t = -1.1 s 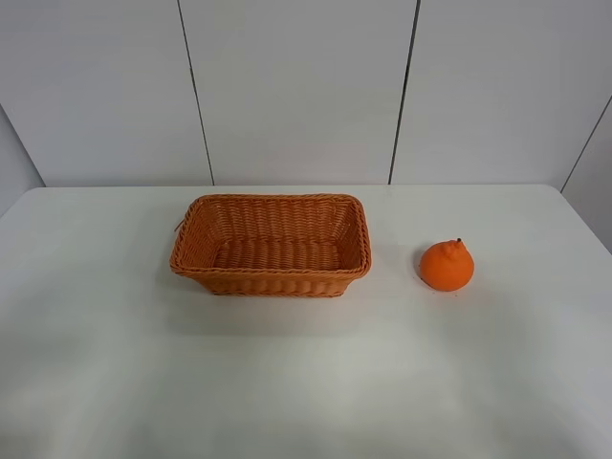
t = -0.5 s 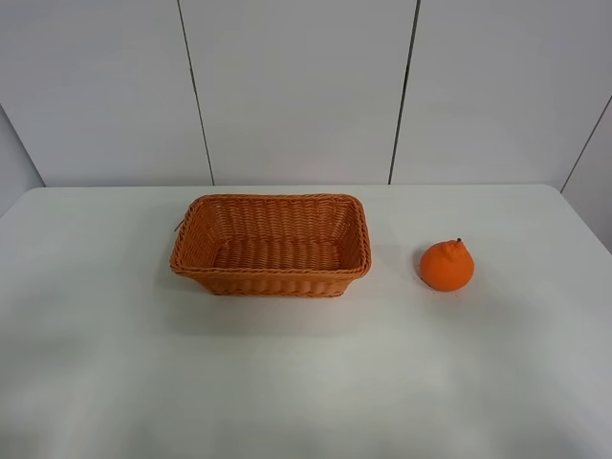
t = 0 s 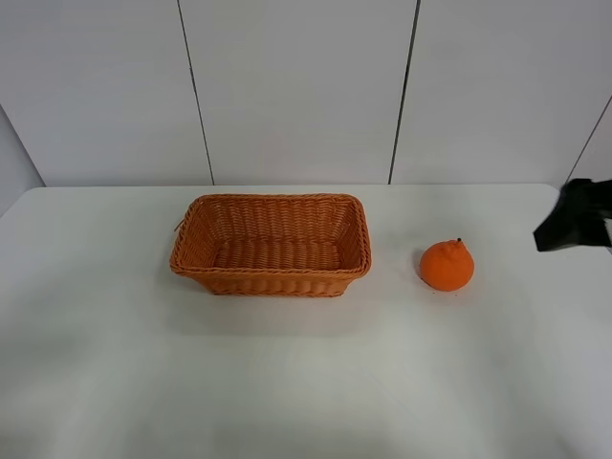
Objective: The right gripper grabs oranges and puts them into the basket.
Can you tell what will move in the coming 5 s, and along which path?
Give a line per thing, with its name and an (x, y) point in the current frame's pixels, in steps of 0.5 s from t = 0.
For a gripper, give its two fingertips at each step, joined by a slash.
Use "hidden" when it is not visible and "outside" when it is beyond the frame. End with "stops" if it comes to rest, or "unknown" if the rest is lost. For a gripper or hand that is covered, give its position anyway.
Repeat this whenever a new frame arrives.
orange with stem: (447, 266) (447, 266) (447, 266) (447, 266) (446, 267) (452, 232) (411, 215) (332, 220) (265, 225) (269, 234) (272, 244)
black robot gripper: (538, 251)/(610, 251) (464, 223)/(532, 221) (442, 231)/(503, 225) (427, 259)/(484, 253) (431, 272)/(473, 261) (443, 237)/(475, 222) (404, 218)/(431, 203) (325, 223)/(350, 207) (259, 224)/(284, 207) (261, 199)/(299, 180) (263, 174)/(315, 153)

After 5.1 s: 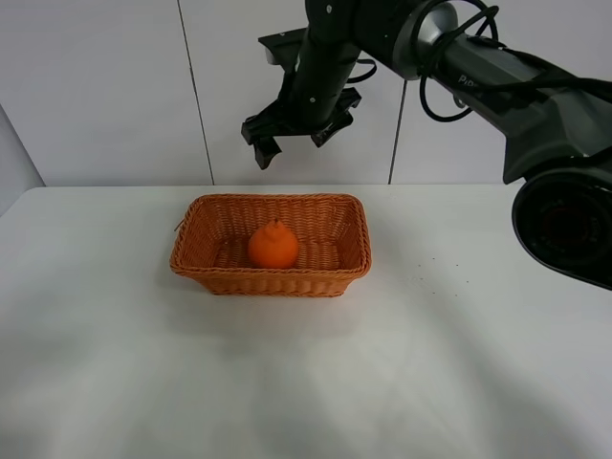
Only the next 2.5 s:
black robot gripper: (263, 168)/(318, 146) (377, 155)/(430, 144) (441, 150)/(497, 145) outside outside outside

